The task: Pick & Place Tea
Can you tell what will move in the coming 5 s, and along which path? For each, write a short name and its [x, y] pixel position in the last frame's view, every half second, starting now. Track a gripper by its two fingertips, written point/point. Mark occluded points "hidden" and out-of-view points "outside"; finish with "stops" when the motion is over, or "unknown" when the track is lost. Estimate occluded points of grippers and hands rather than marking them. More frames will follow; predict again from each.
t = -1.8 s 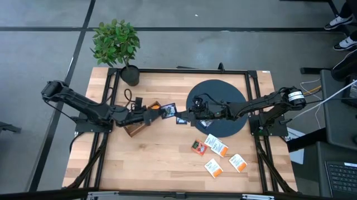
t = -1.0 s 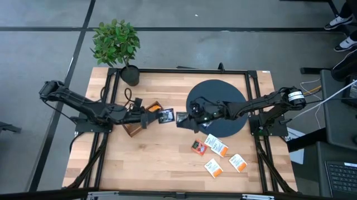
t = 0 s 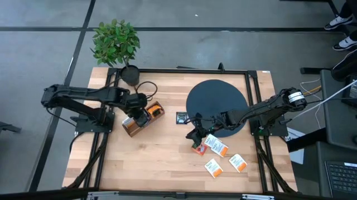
robot's left gripper: [143, 119]/[143, 119] [143, 115]/[143, 115] [143, 113]/[143, 113] [143, 115]/[143, 115] [143, 114]/[143, 114] [145, 109]/[146, 111] [169, 106]/[169, 108] [178, 124]/[180, 126] [183, 133]/[185, 135] stops
robot's right gripper: [186, 138]/[187, 136] [186, 137]/[188, 136] [186, 137]/[187, 136] [186, 137]/[188, 136] [186, 137]/[187, 135] [186, 137]/[188, 135] [193, 140]/[194, 138] [203, 144]/[204, 142] [203, 145]/[203, 145] [202, 148]/[202, 148] [201, 147]/[201, 147]

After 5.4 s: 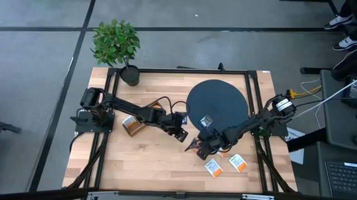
red tea packet: [197, 146] [196, 146] [194, 146] [194, 145] [195, 145] [195, 145] [193, 142] [191, 139] stops
robot's left gripper: [182, 134]/[184, 135] [183, 140]/[185, 141] [181, 142]/[185, 144] [182, 142]/[186, 145] [183, 142]/[186, 144] [182, 142]/[186, 144] [182, 143]/[186, 145] [183, 139]/[187, 142] [183, 137]/[186, 140] [183, 137]/[186, 140] [183, 125]/[186, 128]
robot's right gripper: [199, 145]/[199, 145] [197, 146]/[197, 146] [194, 143]/[194, 143] [193, 141]/[193, 141] [203, 148]/[203, 148] [198, 150]/[199, 149] [194, 144]/[194, 144] [194, 145]/[194, 145] [195, 147]/[195, 147] [200, 143]/[200, 143] [197, 141]/[197, 141]

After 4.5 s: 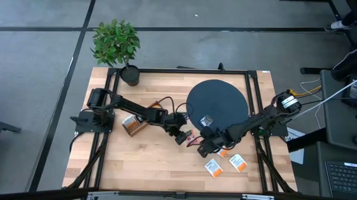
red tea packet: [191, 138] [190, 137] [189, 139] [189, 141] [188, 141] [187, 141] [186, 142] [183, 146] [175, 138] [163, 126] [156, 113]
robot's left gripper: [183, 137]/[186, 140] [183, 125]/[186, 128] [184, 128]/[187, 131] [182, 132]/[185, 136] [181, 136]/[184, 139] [182, 140]/[183, 141] [182, 140]/[182, 140] [180, 142]/[180, 142] [173, 135]/[173, 135] [161, 113]/[161, 113] [151, 100]/[151, 100]
robot's right gripper: [200, 143]/[200, 143] [197, 141]/[197, 141] [194, 138]/[194, 138] [191, 143]/[191, 143] [191, 142]/[191, 142] [190, 140]/[190, 140] [190, 142]/[190, 142] [191, 147]/[191, 147] [196, 148]/[196, 147] [196, 146]/[197, 146] [195, 143]/[195, 142]

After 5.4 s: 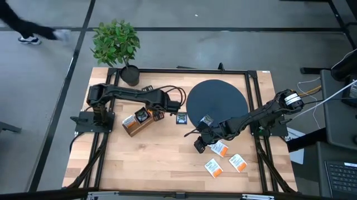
robot's left gripper: [151, 102]/[151, 102] [149, 103]/[149, 103] [152, 107]/[152, 107] [155, 107]/[156, 108] [153, 104]/[156, 108] [159, 114]/[161, 116] [158, 114]/[159, 116] [152, 109]/[153, 112] [149, 105]/[150, 107] [158, 109]/[160, 111] [173, 119]/[175, 121]
robot's right gripper: [195, 143]/[195, 142] [195, 143]/[195, 142] [195, 143]/[195, 142] [195, 143]/[195, 142] [195, 143]/[195, 142] [194, 141]/[195, 141] [194, 141]/[195, 141] [195, 141]/[195, 141] [195, 141]/[195, 141] [194, 138]/[195, 138] [203, 129]/[203, 128]

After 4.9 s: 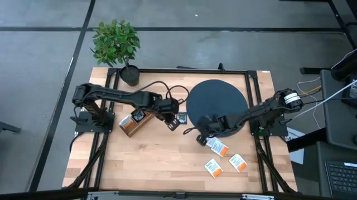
white and orange tea packet: [213, 142] [213, 142] [213, 142] [206, 140] [200, 137] [193, 135] stops
white and orange tea packet: [220, 148] [220, 148] [220, 148] [213, 147] [206, 145] [200, 143] [198, 142] [199, 142] [198, 142] [197, 141] [193, 139]
robot's left gripper: [171, 118]/[173, 120] [176, 121]/[177, 122] [187, 127]/[187, 129] [185, 136]/[186, 138] [187, 141]/[187, 142] [189, 143]/[190, 144] [189, 141]/[190, 142] [189, 140]/[190, 141] [188, 142]/[191, 144] [190, 142]/[193, 144] [191, 142]/[191, 143]
robot's right gripper: [198, 131]/[198, 131] [207, 130]/[207, 130] [217, 145]/[217, 145] [220, 149]/[220, 149] [211, 153]/[211, 153] [201, 144]/[202, 144] [203, 139]/[203, 139] [211, 140]/[211, 140] [207, 141]/[207, 141] [203, 142]/[203, 142] [203, 142]/[203, 142]

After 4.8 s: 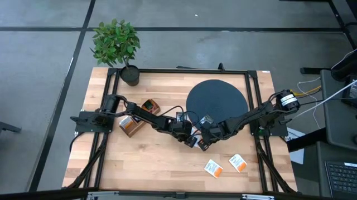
white and orange tea packet: [196, 141] [188, 138] [180, 135] [171, 132] [159, 130] [149, 129] [141, 127] [133, 125] [128, 123] stops
robot's left gripper: [190, 142]/[193, 143] [190, 143]/[191, 143] [185, 139]/[185, 139] [167, 133]/[167, 133] [160, 134]/[160, 134] [141, 124]/[141, 124] [126, 125]/[126, 125] [124, 125]/[124, 125] [124, 123]/[124, 124] [123, 123]/[124, 124] [124, 116]/[126, 118]

